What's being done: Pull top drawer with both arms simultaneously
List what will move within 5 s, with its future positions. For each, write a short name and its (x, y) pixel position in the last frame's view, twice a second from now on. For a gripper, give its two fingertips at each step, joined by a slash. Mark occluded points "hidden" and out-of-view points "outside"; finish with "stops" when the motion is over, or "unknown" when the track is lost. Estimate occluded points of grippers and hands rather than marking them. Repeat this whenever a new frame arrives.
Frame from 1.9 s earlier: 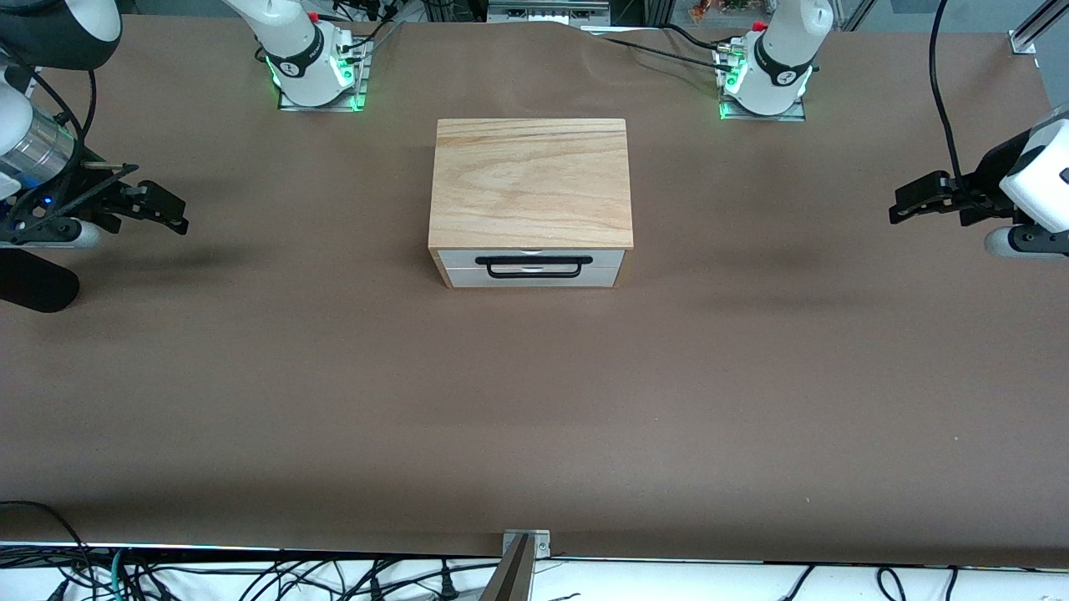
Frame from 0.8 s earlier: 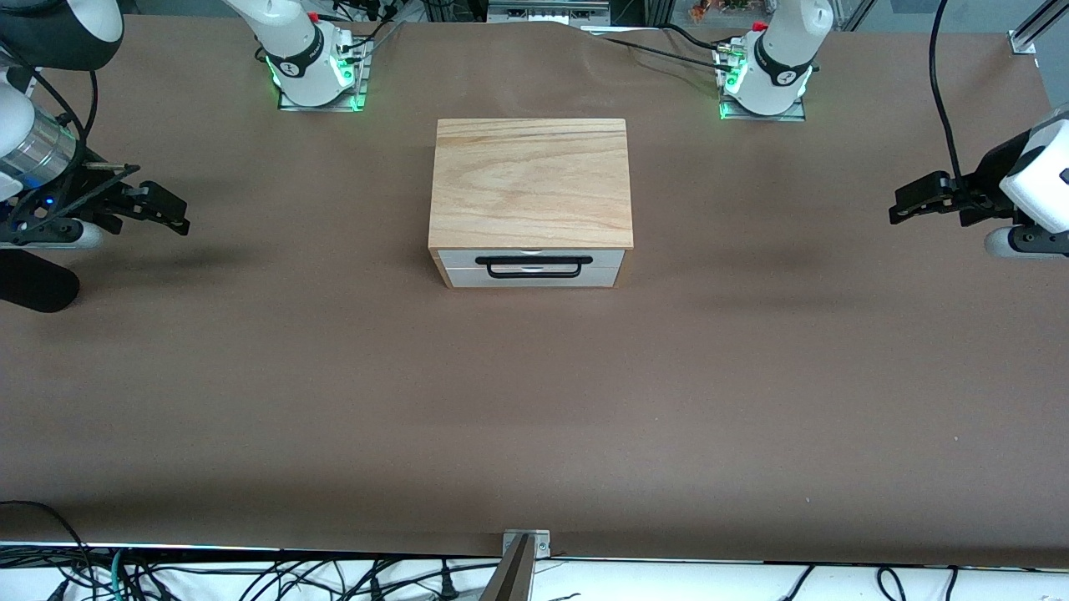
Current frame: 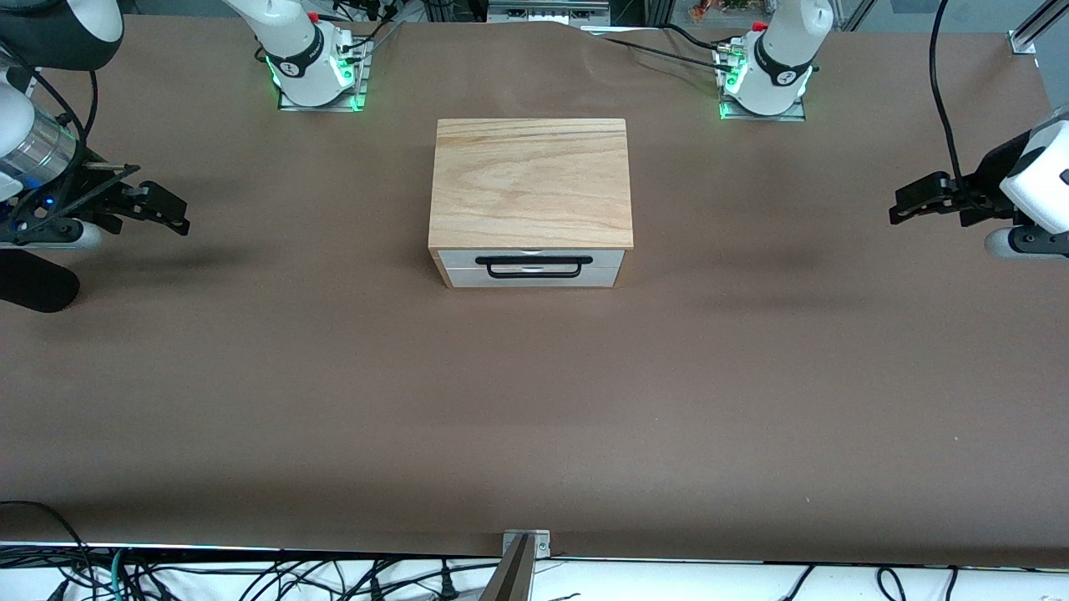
robot's left gripper: (893, 216)/(958, 219) (893, 216)/(958, 219) (893, 216)/(957, 219) (880, 222)/(942, 225) (813, 241)/(868, 249) (702, 276)/(742, 284) (652, 283)/(676, 296) (629, 285)/(640, 303) (610, 272)/(612, 293) (585, 260)/(586, 282) (575, 260)/(576, 277)
robot's right gripper: (121, 229)/(182, 230) (121, 229)/(182, 230) (121, 229)/(182, 230) (144, 238)/(200, 237) (213, 245)/(254, 243) (282, 249)/(301, 241) (371, 305)/(363, 289) (462, 306)/(457, 289) (484, 295)/(480, 278) (496, 282)/(494, 266) (500, 273)/(498, 267)

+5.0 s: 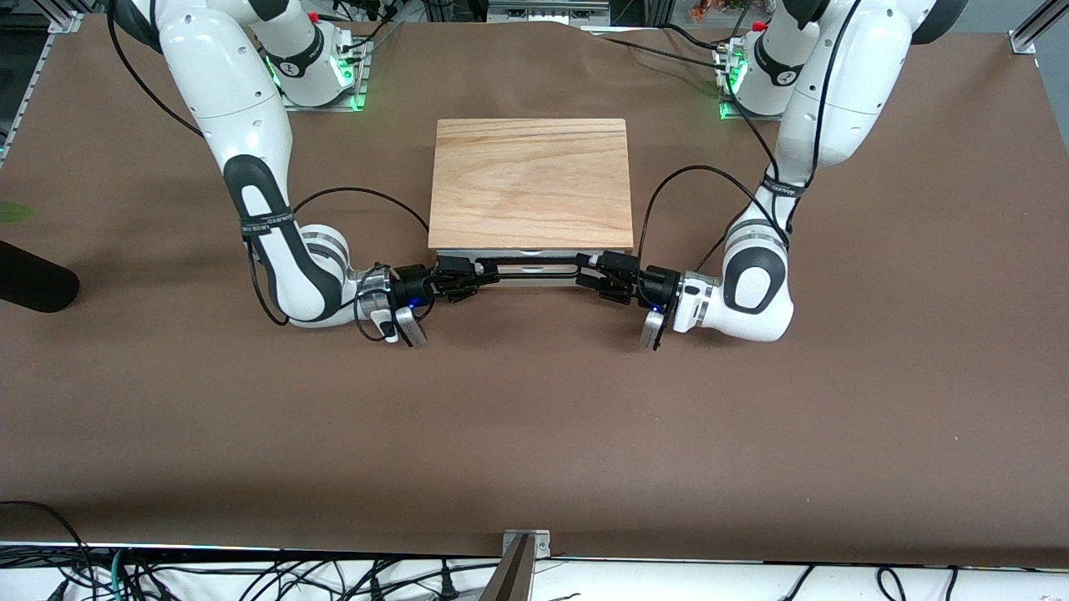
white-fronted wooden drawer with black handle: (531, 204) (531, 204) (531, 205) (531, 235) (532, 265) (533, 284) (533, 291) stops
robot's left gripper: (576, 259)/(576, 278) (572, 265)/(572, 272) (570, 269)/(570, 273) (569, 292)/(569, 296) (573, 329)/(574, 332) (574, 350)/(575, 352) (574, 355)/(575, 358) (573, 357)/(575, 360) (585, 374)/(589, 383) (596, 378)/(602, 386) (620, 370)/(637, 385)
robot's right gripper: (500, 274)/(498, 267) (499, 272)/(498, 267) (498, 273)/(497, 268) (497, 296)/(496, 291) (499, 336)/(498, 332) (498, 356)/(498, 353) (497, 362)/(497, 358) (497, 362)/(498, 359) (491, 364)/(493, 349) (478, 368)/(480, 351) (384, 349)/(388, 329)

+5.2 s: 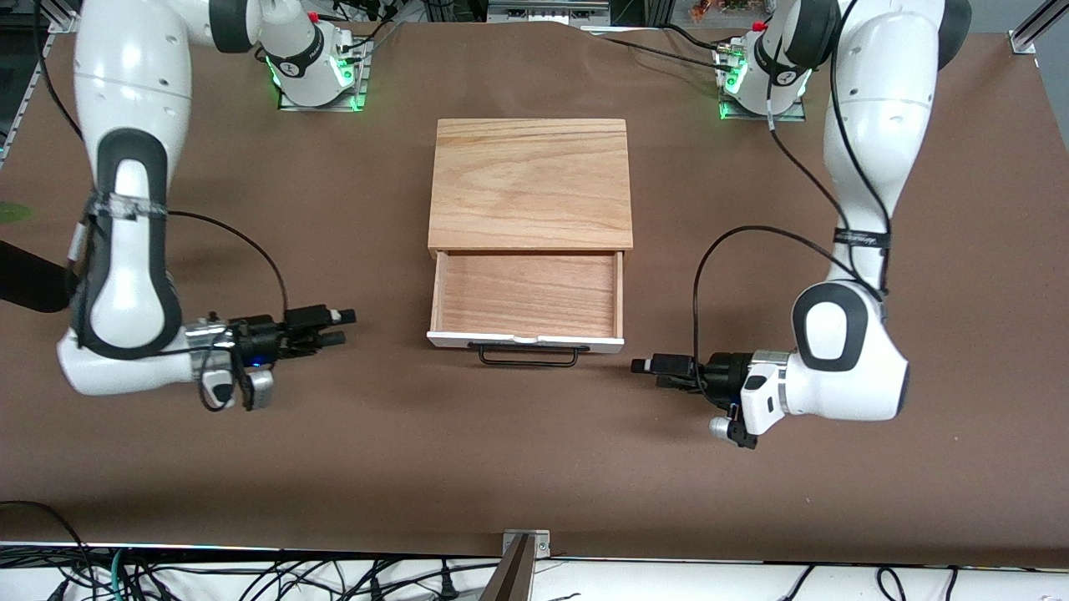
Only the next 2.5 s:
robot's left gripper: (633, 365)/(656, 378) (718, 332)/(760, 352) (799, 325)/(851, 343) (864, 295)/(929, 313) (913, 260)/(990, 267) (873, 223)/(942, 228)
robot's right gripper: (345, 335)/(355, 315) (244, 286)/(283, 263) (179, 234)/(235, 211) (112, 228)/(172, 220) (56, 199)/(122, 195) (59, 222)/(120, 219)

